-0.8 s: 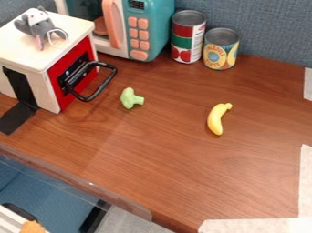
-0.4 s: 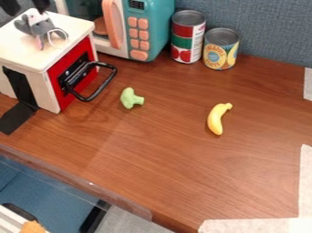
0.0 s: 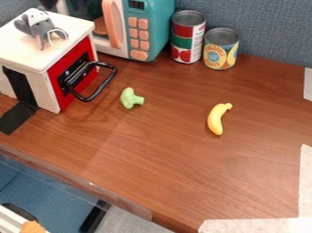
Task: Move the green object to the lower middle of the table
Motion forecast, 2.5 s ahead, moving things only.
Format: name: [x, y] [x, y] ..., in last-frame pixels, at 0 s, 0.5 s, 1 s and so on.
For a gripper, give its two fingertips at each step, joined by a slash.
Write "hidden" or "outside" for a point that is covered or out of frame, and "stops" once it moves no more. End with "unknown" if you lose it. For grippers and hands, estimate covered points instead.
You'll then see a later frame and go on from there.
green toy broccoli: [131, 99] [131, 99] [131, 99] [131, 98] [133, 94] [121, 93]
robot gripper: [17, 0]/[50, 8] [89, 47]/[115, 58] [120, 73]/[144, 86] [122, 94]/[145, 104] [122, 95]/[143, 105] [110, 94]/[133, 104]

